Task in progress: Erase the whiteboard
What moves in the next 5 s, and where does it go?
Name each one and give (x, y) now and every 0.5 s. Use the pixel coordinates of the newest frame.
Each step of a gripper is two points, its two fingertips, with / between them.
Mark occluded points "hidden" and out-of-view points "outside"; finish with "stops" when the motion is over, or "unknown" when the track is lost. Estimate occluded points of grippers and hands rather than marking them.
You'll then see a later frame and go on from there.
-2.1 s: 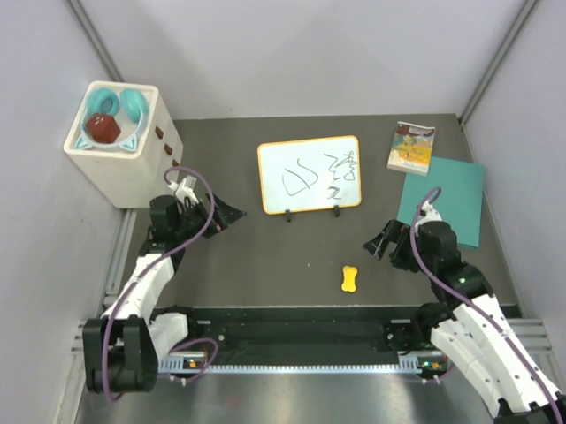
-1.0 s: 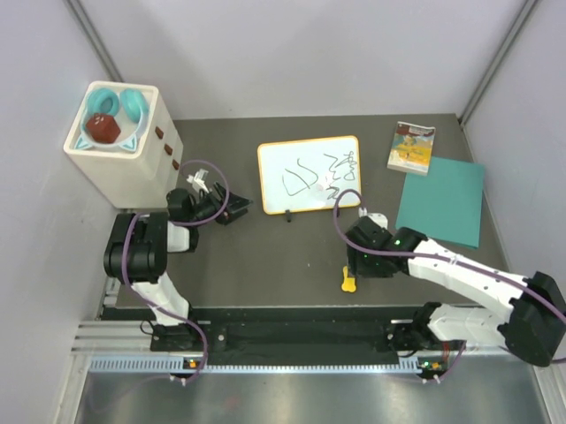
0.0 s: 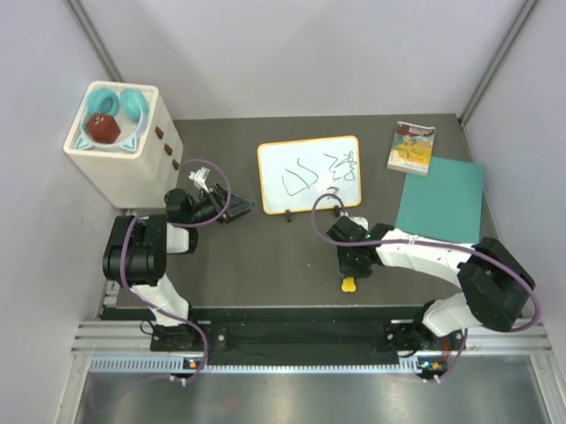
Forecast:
yellow bone-shaped eraser: (349, 279) (347, 272) (343, 263) (337, 247) (331, 218) (334, 195) (337, 186) (339, 183) (339, 186) (331, 188) (334, 186)
robot's left gripper: (250, 208)/(254, 203) (250, 209)/(254, 203) (250, 207)/(254, 202) (253, 206)/(256, 200) (263, 196)/(266, 193) (271, 194)/(273, 193) stops
robot's right gripper: (343, 276)/(350, 276) (341, 276)/(348, 276) (339, 271)/(345, 271) (333, 243)/(338, 243) (325, 201)/(331, 201) (331, 191)/(336, 192) (333, 181)/(338, 182) (336, 177)/(341, 178) (337, 183)/(342, 184) (322, 186)/(327, 187) (334, 181)/(338, 182)

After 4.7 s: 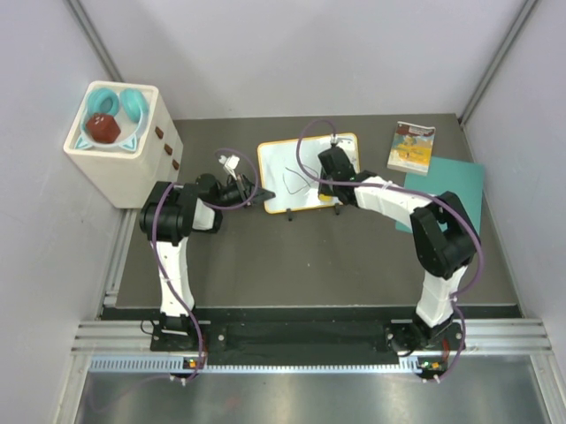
yellow bone-shaped eraser: (326, 189) (339, 185) (346, 187) (349, 188) (346, 183) (336, 181) (331, 185) (342, 179) (342, 164) (307, 176) (312, 165)
robot's right gripper: (324, 185)/(328, 186) (338, 180)/(342, 181) (346, 182)/(350, 183) (348, 183)/(352, 185) (343, 176)/(347, 177) (327, 178)/(331, 179) (329, 180)/(333, 181) (340, 175)/(344, 176) (338, 159)/(342, 160) (304, 170)/(308, 170) (305, 164)/(310, 164)

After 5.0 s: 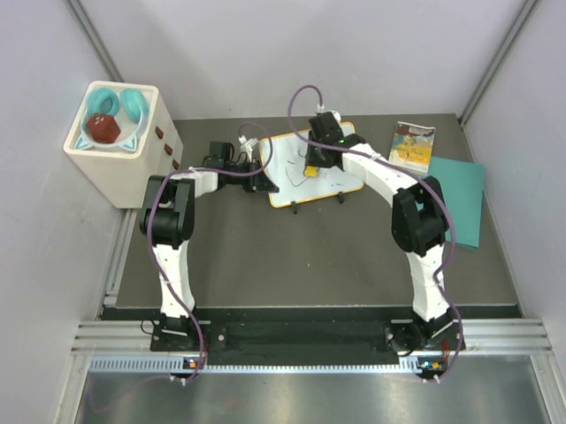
yellow bone-shaped eraser: (312, 164) (312, 169) (306, 177) (325, 178) (339, 177) (328, 178) (319, 179) (321, 178) (331, 170) (315, 170) (293, 174)
robot's right gripper: (309, 162)/(313, 162) (322, 159)/(326, 159) (296, 177)/(300, 177) (329, 173)/(333, 174) (337, 174)/(341, 176) (328, 173)/(332, 175) (316, 176)/(320, 177) (318, 175)/(322, 176) (332, 164)/(336, 165) (326, 163)/(330, 164) (284, 174)/(288, 175)

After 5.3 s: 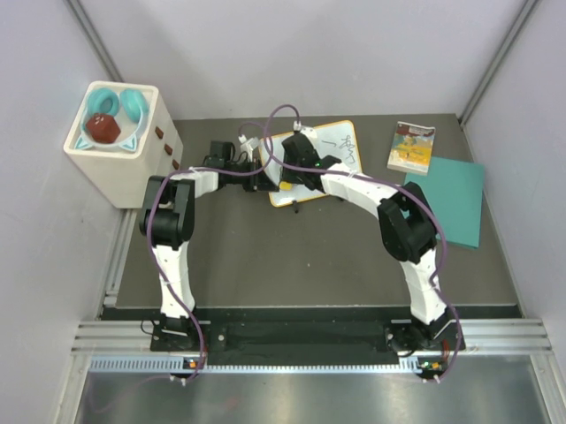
yellow bone-shaped eraser: (287, 178) (299, 181) (300, 178) (308, 162) (310, 146) (287, 155) (286, 163) (301, 157) (308, 158) (324, 151) (350, 140)
robot's right gripper: (284, 175)/(288, 175) (297, 179)/(301, 180) (299, 177)/(303, 177) (297, 166)/(301, 167) (315, 136)/(319, 138) (276, 158)/(280, 159) (278, 162)/(282, 162) (312, 150)/(315, 151) (293, 163)/(297, 163) (332, 139)/(336, 140) (346, 134)/(350, 135)

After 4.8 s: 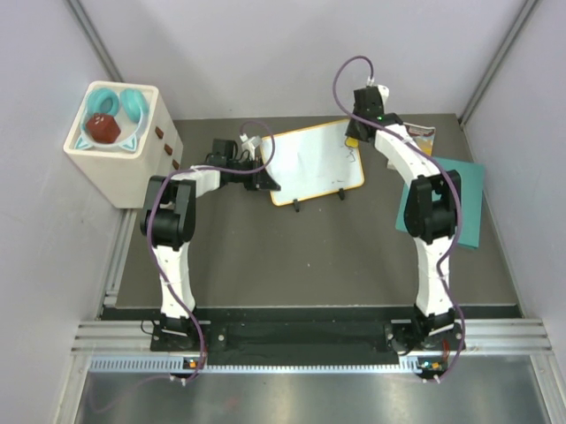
yellow bone-shaped eraser: (354, 136) (347, 148) (348, 155) (349, 156) (353, 161) (356, 163) (357, 145) (359, 146) (360, 160) (354, 159) (342, 173)
robot's right gripper: (349, 133)/(353, 134) (343, 147)/(347, 148) (345, 152)/(348, 154) (346, 152)/(349, 153) (352, 162)/(356, 164) (354, 160)/(357, 162) (356, 132)/(360, 134) (356, 146)/(359, 147) (356, 155)/(360, 157) (355, 161)/(358, 162) (338, 170)/(341, 171)

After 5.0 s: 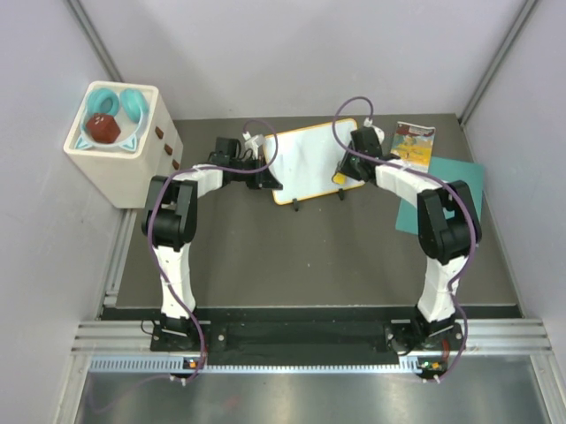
yellow bone-shaped eraser: (343, 173) (323, 178) (338, 180) (345, 179) (344, 179) (344, 179) (356, 175) (364, 174) (350, 174) (356, 170) (332, 176)
robot's right gripper: (337, 170)/(341, 171) (319, 175)/(323, 176) (338, 177)/(342, 178) (345, 175)/(348, 178) (340, 175)/(343, 177) (343, 174)/(346, 176) (364, 168)/(367, 171) (366, 168)/(369, 170) (344, 167)/(347, 169) (355, 162)/(359, 164) (321, 170)/(325, 171)

